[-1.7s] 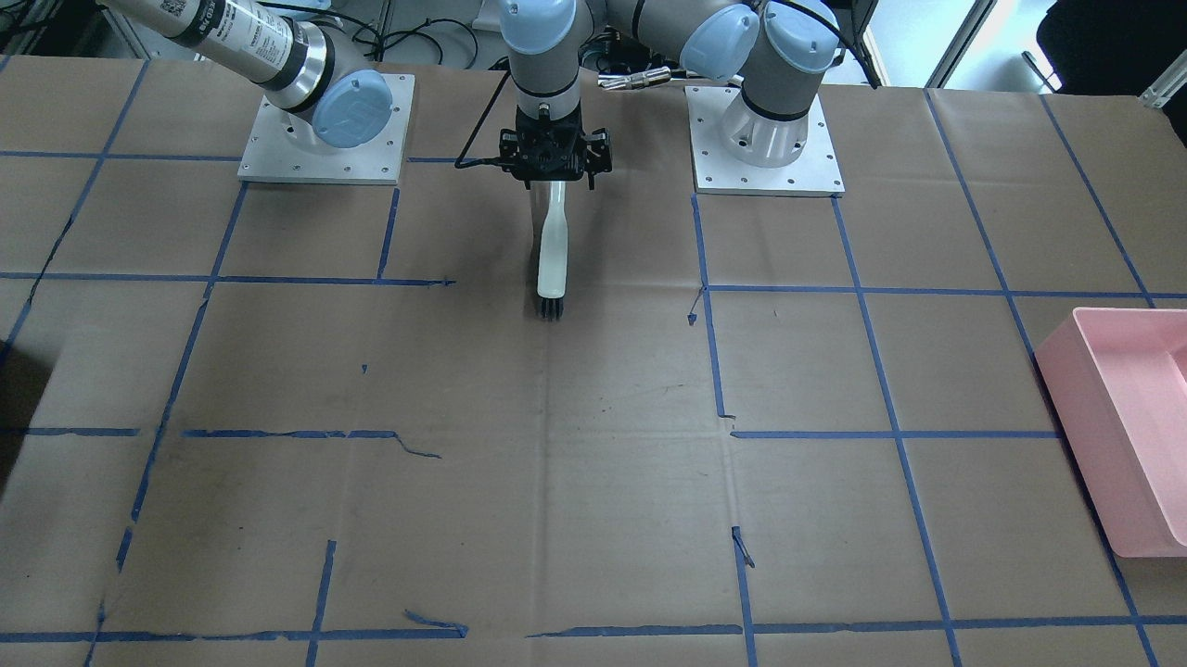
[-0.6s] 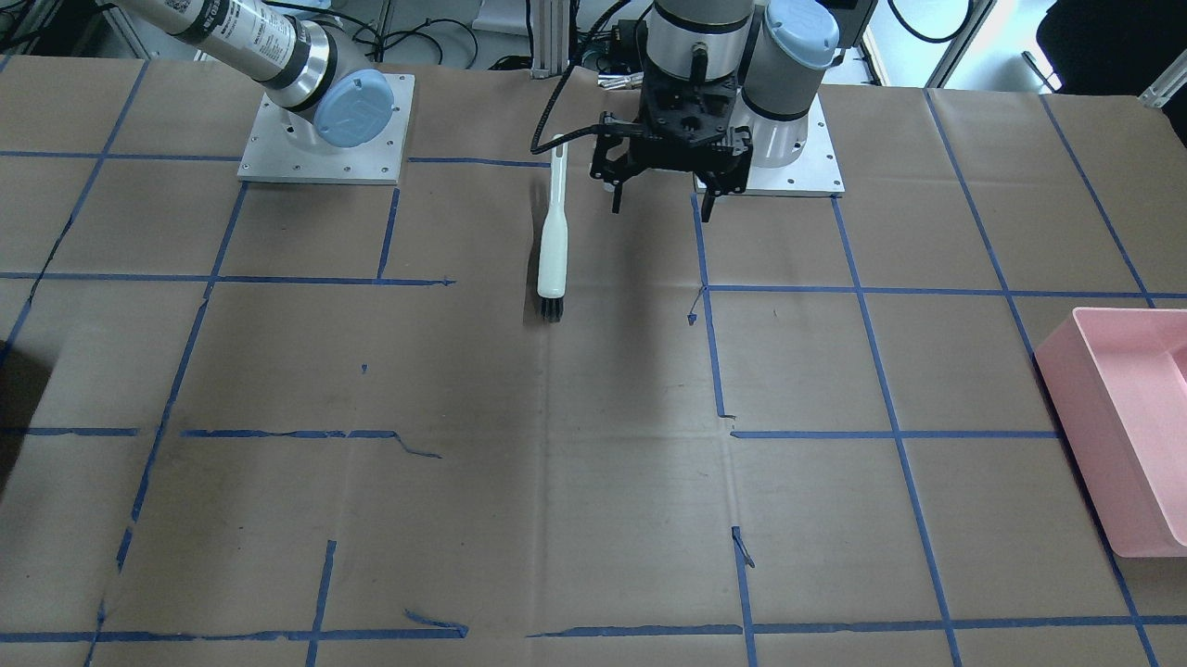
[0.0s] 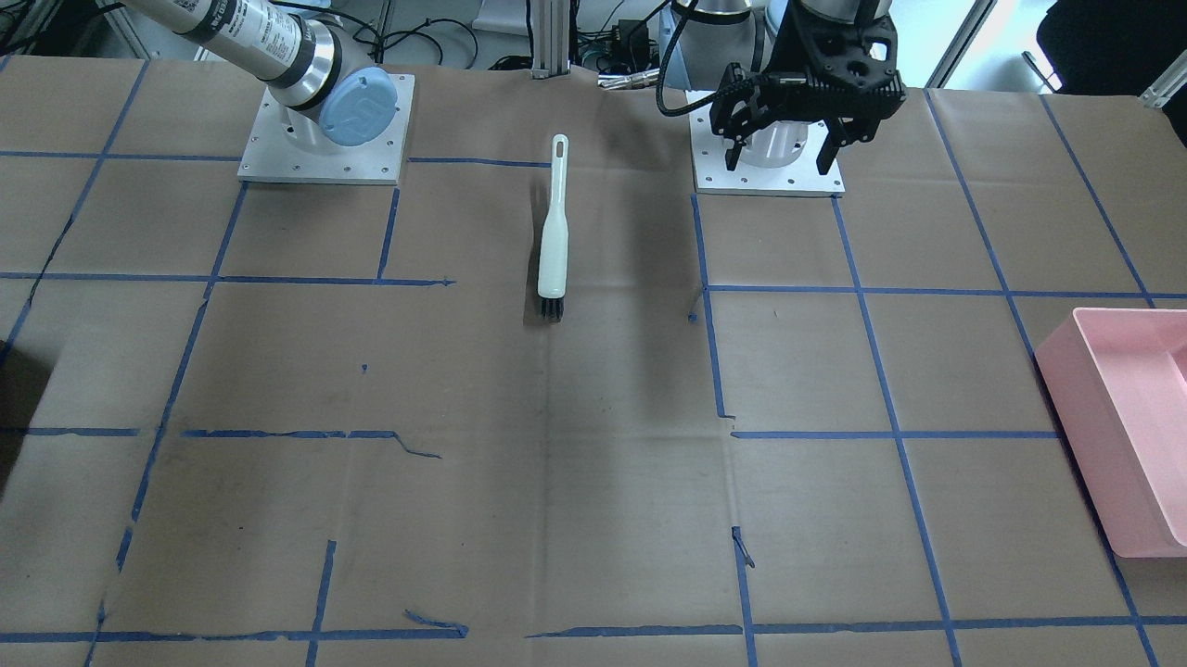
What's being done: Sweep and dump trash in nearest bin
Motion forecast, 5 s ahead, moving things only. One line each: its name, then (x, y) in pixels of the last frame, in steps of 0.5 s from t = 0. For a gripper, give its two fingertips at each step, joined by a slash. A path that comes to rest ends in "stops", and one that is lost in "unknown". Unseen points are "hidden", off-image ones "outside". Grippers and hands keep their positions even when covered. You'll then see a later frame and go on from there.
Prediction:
robot's left gripper: (815, 172)/(732, 169) (825, 143)/(743, 139) (823, 168)/(742, 159) (826, 170)/(742, 159) (848, 158)/(762, 153) (849, 171)/(764, 167) (838, 186)/(755, 181) (834, 186)/(753, 180) (832, 185)/(751, 179) stops

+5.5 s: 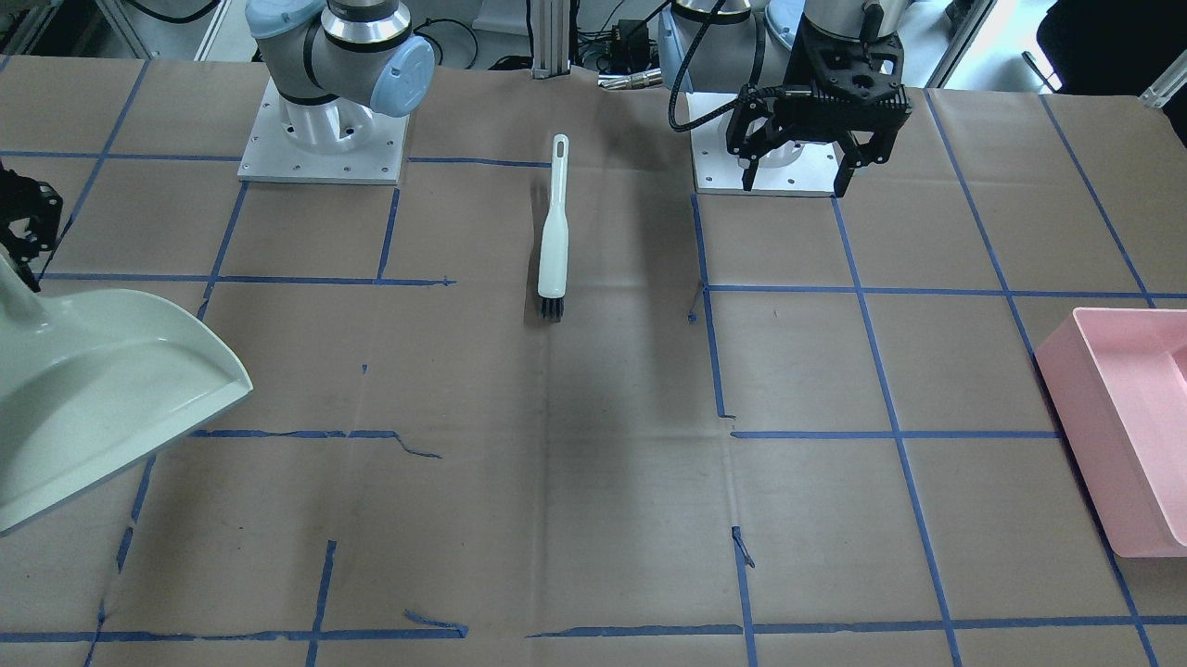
pale green dustpan: (78, 389) (195, 417) (313, 444) (425, 466) (497, 482) (521, 497) (544, 512) (545, 520) (545, 528) stops
robot's left gripper: (833, 192)/(750, 187) (847, 197)/(759, 191) (834, 201)/(747, 201) (820, 202)/(735, 201) stops
robot's right gripper: (19, 288)/outside (162, 313)/(129, 323) (305, 333)/(275, 340) (425, 355)/(396, 359) (516, 374)/(490, 376) (538, 389)/(513, 388) (557, 413)/(532, 412) (561, 421)/(537, 421) (560, 428)/(536, 427) (566, 436)/(530, 433) (579, 434)/(507, 430)

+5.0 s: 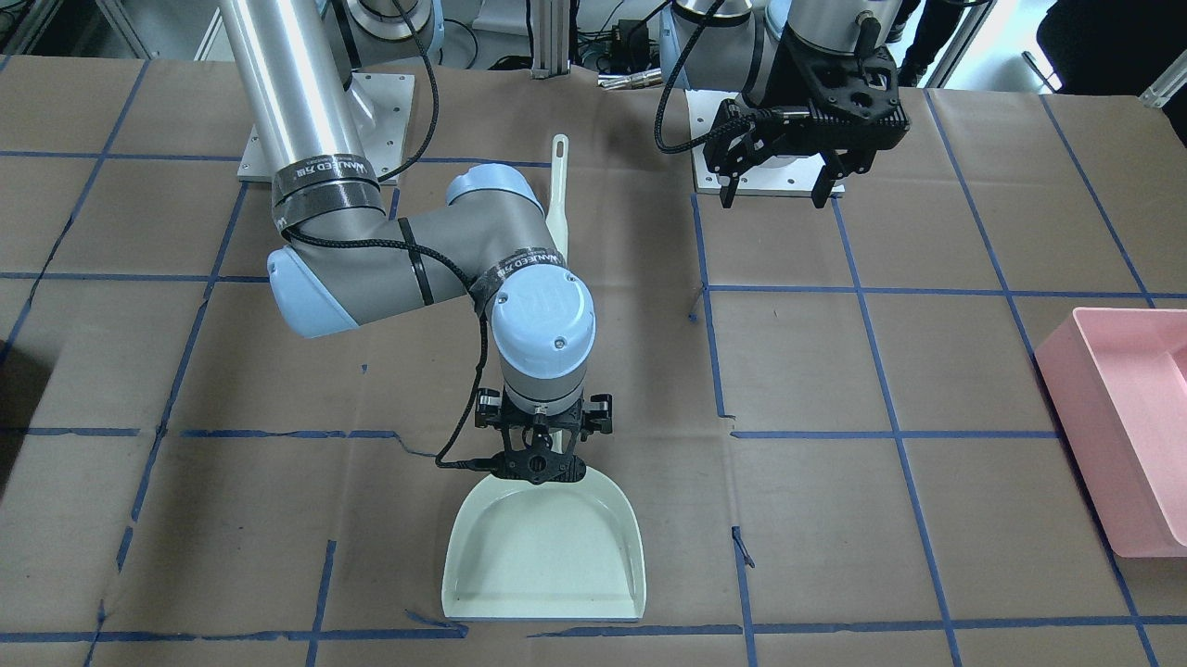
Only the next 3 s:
robot's left gripper: (813, 203)/(729, 203) (812, 203)/(729, 204) (790, 202)/(707, 198) (773, 199)/(687, 191) (784, 208)/(694, 201) (787, 219)/(695, 211) (786, 216)/(695, 212)
robot's right gripper: (580, 435)/(508, 430) (562, 392)/(485, 389) (482, 327)/(396, 334) (376, 252)/(287, 261) (320, 215)/(224, 215) (325, 211)/(230, 211) (328, 210)/(233, 210)

